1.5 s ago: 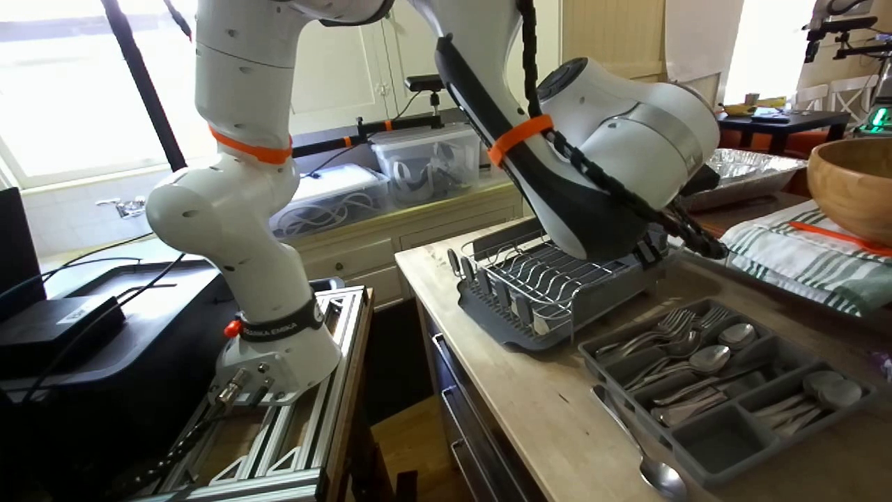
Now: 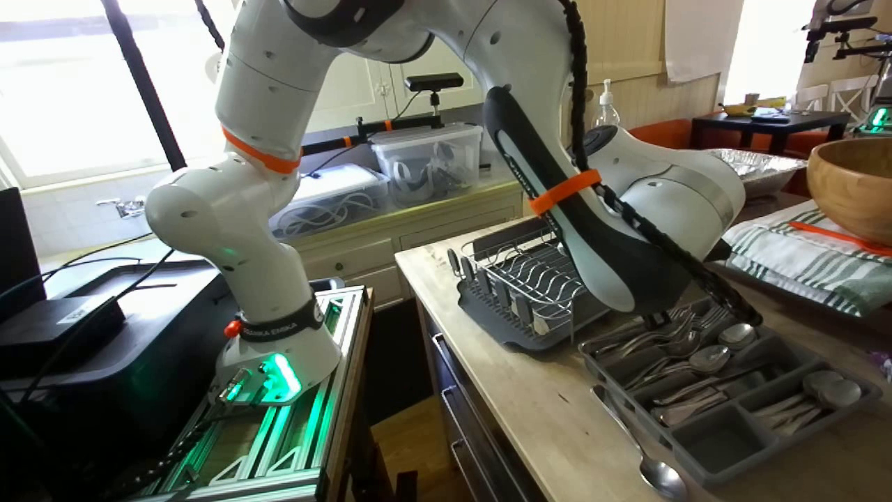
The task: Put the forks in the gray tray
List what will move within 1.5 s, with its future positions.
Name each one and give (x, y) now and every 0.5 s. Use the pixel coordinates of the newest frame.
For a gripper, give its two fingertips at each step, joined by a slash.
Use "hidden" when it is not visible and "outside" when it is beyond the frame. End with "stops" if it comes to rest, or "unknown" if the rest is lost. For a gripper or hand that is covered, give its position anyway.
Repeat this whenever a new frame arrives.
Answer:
gripper: (653, 327)/(653, 328) (660, 327)/(661, 328) (659, 329)/(661, 331) (654, 314)/(669, 337)

